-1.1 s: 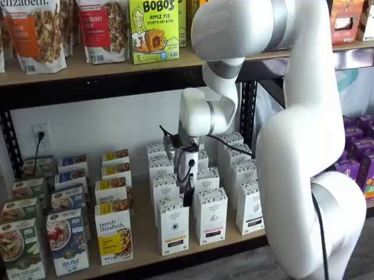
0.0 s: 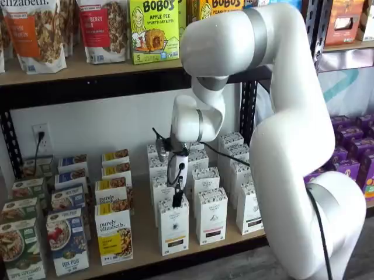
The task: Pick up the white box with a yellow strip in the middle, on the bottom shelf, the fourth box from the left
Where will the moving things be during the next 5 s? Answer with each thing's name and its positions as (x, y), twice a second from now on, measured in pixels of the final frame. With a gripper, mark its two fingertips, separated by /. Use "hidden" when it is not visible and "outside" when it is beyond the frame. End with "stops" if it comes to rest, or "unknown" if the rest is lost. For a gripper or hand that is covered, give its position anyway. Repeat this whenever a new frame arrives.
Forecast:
gripper: (177, 204)/(171, 187) (177, 207)/(172, 190) (178, 210)/(172, 193) (178, 208)/(173, 191) (180, 207)/(175, 190) (178, 210)/(173, 194) (175, 216)/(171, 200) (175, 220)/(170, 203) (175, 221)/(171, 207) (174, 222)/(170, 209) (172, 222)/(169, 211)

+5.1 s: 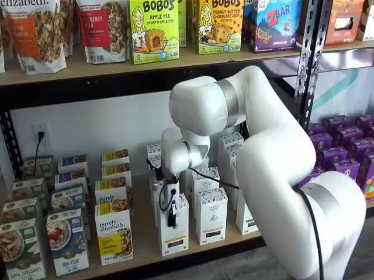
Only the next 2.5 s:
white box with yellow strip: (174, 226) (176, 227) (178, 229) (181, 234) (184, 235) (189, 231)
gripper: (171, 222)/(169, 211) (172, 221)/(169, 211) (175, 224)/(172, 213) (179, 228)/(175, 217) (182, 228)/(179, 217) (188, 224)/(184, 212)

